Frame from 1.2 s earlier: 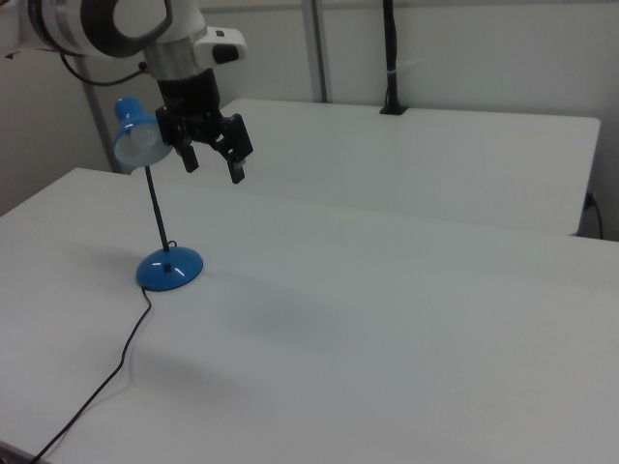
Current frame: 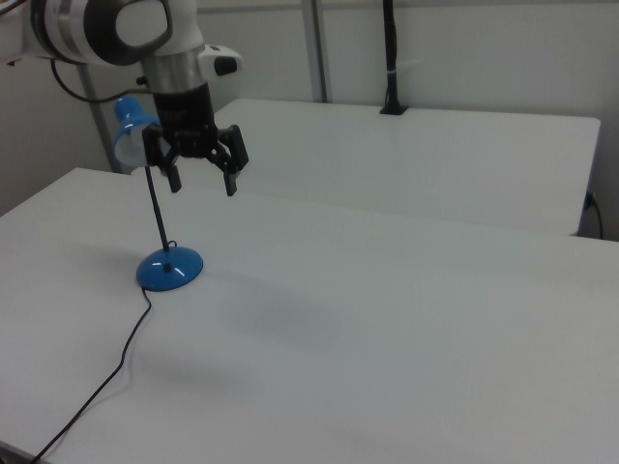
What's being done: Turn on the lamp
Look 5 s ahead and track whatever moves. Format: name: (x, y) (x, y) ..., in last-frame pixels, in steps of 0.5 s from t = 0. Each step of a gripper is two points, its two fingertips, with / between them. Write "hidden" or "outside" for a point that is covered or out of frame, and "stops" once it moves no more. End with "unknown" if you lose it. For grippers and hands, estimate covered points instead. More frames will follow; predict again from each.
gripper: (231, 194)/(180, 192) (204, 240)/(166, 240) (179, 252)/(178, 252) (176, 252)/(175, 251) (169, 257)/(169, 257) (166, 262)/(166, 262) stops

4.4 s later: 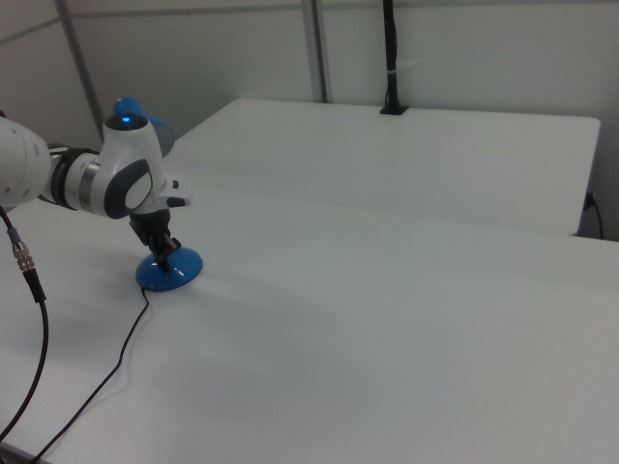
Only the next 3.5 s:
gripper: (163, 263)/(163, 263) (166, 262)/(166, 261) (166, 263)/(166, 262) (166, 263)/(165, 263) (165, 263)/(165, 263) (165, 263)/(165, 263) (165, 268)/(165, 268) (178, 248)/(166, 243)

